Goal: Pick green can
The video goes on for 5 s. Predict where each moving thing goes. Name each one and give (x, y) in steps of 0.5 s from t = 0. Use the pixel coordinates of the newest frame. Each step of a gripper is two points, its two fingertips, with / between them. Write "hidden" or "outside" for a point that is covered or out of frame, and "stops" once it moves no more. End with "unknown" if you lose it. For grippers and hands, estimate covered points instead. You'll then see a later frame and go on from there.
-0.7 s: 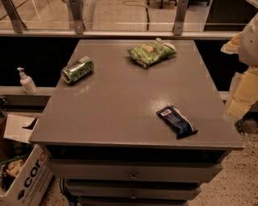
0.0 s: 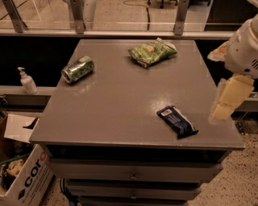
robot gripper: (214, 122)/(208, 57) (189, 115)/(184, 56) (165, 108)/(159, 55) (151, 104)/(145, 50) (146, 104)/(139, 51) (138, 103)/(128, 52) (130, 98)/(117, 50) (125, 94)/(110, 47) (123, 90)/(109, 44) (121, 88)/(107, 42) (118, 87)/(102, 41)

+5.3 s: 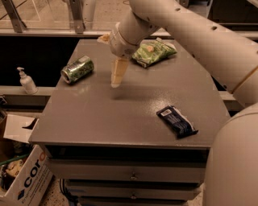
green can: (77, 70) (77, 70) (77, 70) (77, 70) (77, 70) (77, 70) (77, 70) (78, 69) (79, 68) (80, 65) (82, 59)
robot gripper: (115, 86)/(98, 40) (107, 81)/(87, 36) (99, 77)/(77, 35) (96, 79)/(71, 41) (95, 82)/(67, 47) (93, 82)/(68, 54) (88, 76)/(74, 62) (89, 76)/(75, 62) (90, 75)/(77, 61) (90, 73)/(77, 58) (91, 68)/(78, 51)

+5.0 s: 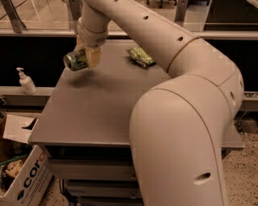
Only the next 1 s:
green can: (82, 59) (84, 53) (87, 46)
robot gripper: (91, 68)/(78, 51) (92, 63)/(81, 43) (94, 58)/(84, 35)

